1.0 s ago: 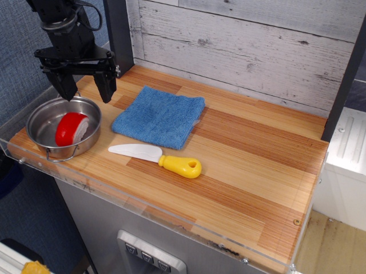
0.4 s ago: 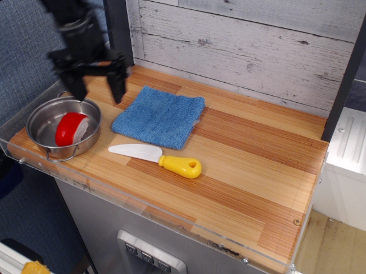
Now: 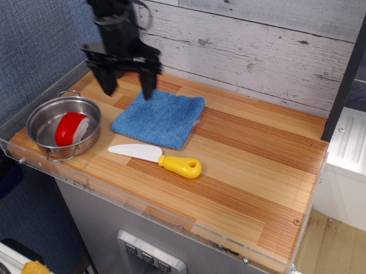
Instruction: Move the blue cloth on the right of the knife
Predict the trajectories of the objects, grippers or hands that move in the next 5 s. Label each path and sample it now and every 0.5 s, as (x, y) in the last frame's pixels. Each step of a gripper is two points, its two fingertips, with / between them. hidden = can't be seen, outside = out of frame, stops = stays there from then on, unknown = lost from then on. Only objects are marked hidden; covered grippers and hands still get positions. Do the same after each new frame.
blue cloth: (160, 116) (160, 115) (160, 111) (165, 114) (185, 132) (221, 152) (250, 171) (249, 174) (247, 177) stops
toy knife with yellow handle: (158, 159) (158, 159) (158, 159) (158, 160) (157, 163) (156, 166) (156, 167) (155, 169) (152, 171) stops
black robot gripper: (109, 95)/(148, 99) (140, 109)/(175, 115) (142, 109)/(175, 115) (147, 111)/(180, 119) (166, 126)/(201, 137) (201, 144)/(237, 159) (228, 161)/(266, 180) (227, 158)/(266, 176) (224, 150)/(265, 166) (220, 123)/(264, 135) (210, 107)/(256, 117)

